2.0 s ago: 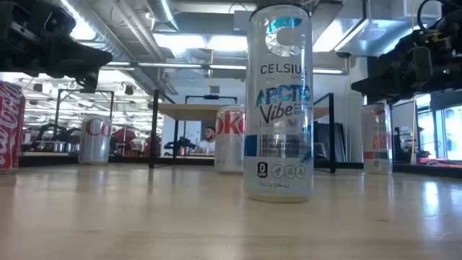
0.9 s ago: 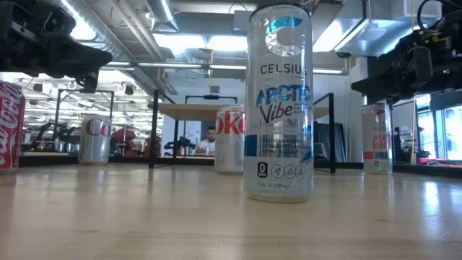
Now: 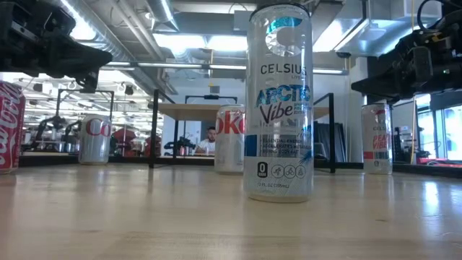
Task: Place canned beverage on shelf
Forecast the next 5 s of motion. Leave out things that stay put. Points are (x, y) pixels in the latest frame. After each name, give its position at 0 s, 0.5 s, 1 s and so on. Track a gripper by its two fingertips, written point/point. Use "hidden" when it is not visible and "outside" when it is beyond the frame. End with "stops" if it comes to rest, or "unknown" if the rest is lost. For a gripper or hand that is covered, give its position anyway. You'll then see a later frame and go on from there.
white Celsius Peach Vibe can: (377, 139) (377, 139) (377, 139) (377, 139) (377, 139) (377, 139) (375, 138) (377, 138) (378, 139) (378, 130) (361, 110)
robot's left gripper: (111, 58)/(111, 58) (111, 58)/(111, 58) (119, 33)/(119, 33) (118, 8)/(118, 8) (125, 17)/(125, 17) stops
robot's right gripper: (352, 89)/(352, 89) (352, 87)/(352, 87) (352, 69)/(352, 69) (347, 64)/(347, 64) (357, 65)/(360, 65) (357, 91)/(372, 93) (361, 109)/(378, 108) (360, 97)/(375, 98) (367, 124)/(383, 124) (371, 123)/(381, 123) (363, 83)/(373, 85)

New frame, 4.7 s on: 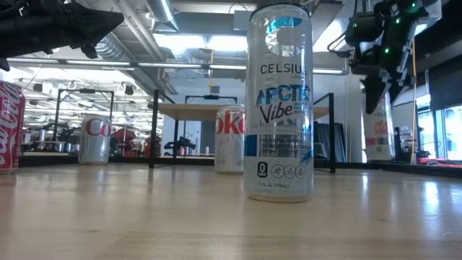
white Celsius Peach Vibe can: (378, 125) (350, 101) (321, 76) hidden hidden hidden hidden hidden hidden hidden hidden
robot's left gripper: (125, 17)/(125, 17) (125, 17)/(125, 17) (125, 17)/(125, 17) (125, 18)/(125, 18) (125, 18)/(125, 18) (125, 18)/(125, 18) (125, 18)/(125, 18) (123, 14)/(123, 14) (129, 15)/(129, 15) (164, 4)/(164, 4) outside
robot's right gripper: (370, 111)/(380, 111) (356, 61)/(367, 65) (325, 39)/(334, 46) (295, 61)/(304, 66) (293, 74)/(303, 77) (288, 68)/(304, 74) (304, 27)/(317, 38) (321, 6)/(329, 22) (304, 8)/(303, 30) (312, 31)/(302, 48) (324, 29)/(313, 47)

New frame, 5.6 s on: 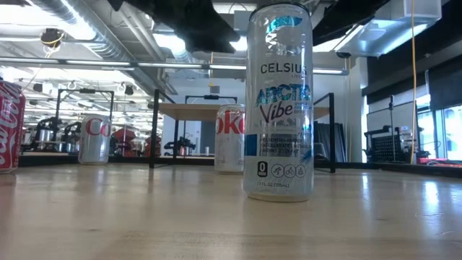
silver Diet Coke can: (233, 139) (233, 139) (234, 139) (235, 139) (235, 139) (236, 139) (235, 136) (235, 134) (248, 66) (256, 38) hidden
robot's left gripper: (236, 51)/(239, 41) (230, 97)/(240, 92) (236, 111)/(248, 108) (240, 106)/(252, 101) (240, 101)/(252, 96) (237, 102)/(255, 95) (232, 134)/(252, 132) (235, 136)/(249, 135) (247, 41)/(259, 32) (248, 34)/(259, 26) (260, 58)/(269, 49)
robot's right gripper: (311, 37)/(304, 47) (315, 66)/(309, 71) (319, 83)/(312, 87) (317, 80)/(309, 83) (317, 81)/(310, 84) (317, 81)/(310, 84) (317, 81)/(310, 84) (317, 81)/(310, 84) (318, 80)/(310, 84) (323, 78)/(312, 86) (323, 78)/(312, 86)

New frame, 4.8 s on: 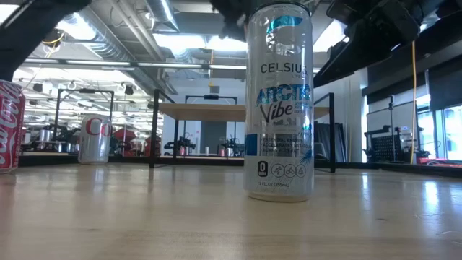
robot's left gripper: (257, 44)/(268, 34) (259, 77)/(268, 71) (261, 89)/(270, 83) (262, 90)/(273, 85) (262, 89)/(275, 82) (242, 44)/(252, 31) (222, 24)/(230, 4) (205, 12)/outside (154, 59)/(170, 55) (111, 80)/(130, 86) (94, 104)/(113, 111)

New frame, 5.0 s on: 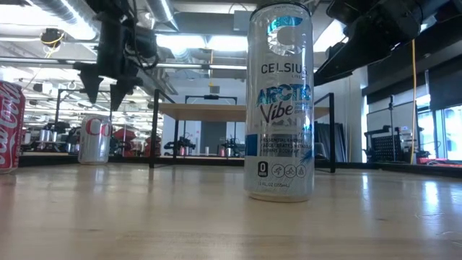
silver Diet Coke can: (95, 139) (95, 139) (97, 139) (96, 124) (133, 103) (192, 83) (246, 71) (253, 71) hidden hidden (209, 114)
robot's left gripper: (94, 104)/(113, 111) (91, 119)/(111, 125) (94, 123)/(108, 128) (94, 106)/(104, 109) (95, 88)/(102, 84) (179, 67)/(183, 56) (242, 58)/(246, 50) (262, 46)/(268, 37) (259, 56)/(266, 51) (261, 27)/(268, 17) (256, 30)/(261, 23)
robot's right gripper: (321, 76)/(309, 85) (321, 76)/(309, 85) (321, 76)/(309, 85) (321, 76)/(309, 85) (321, 76)/(309, 85) (313, 84)/(304, 91) (288, 86)/(286, 88) (279, 97)/(279, 97) (315, 85)/(315, 85) (325, 83)/(325, 83) (323, 80)/(322, 80)

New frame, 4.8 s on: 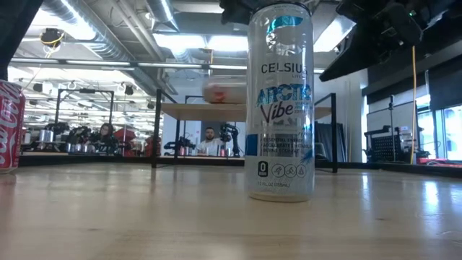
silver Diet Coke can: (237, 90) (167, 151) (66, 152) hidden hidden hidden hidden hidden hidden hidden hidden
robot's left gripper: (261, 24)/(267, 15) (251, 34)/(256, 28) (236, 36)/(238, 26) (173, 60)/(167, 49) (10, 81)/outside outside outside outside outside outside outside
robot's right gripper: (322, 79)/(322, 79) (324, 81)/(324, 82) (325, 88)/(324, 88) (322, 90)/(321, 90) (324, 89)/(323, 90) stops

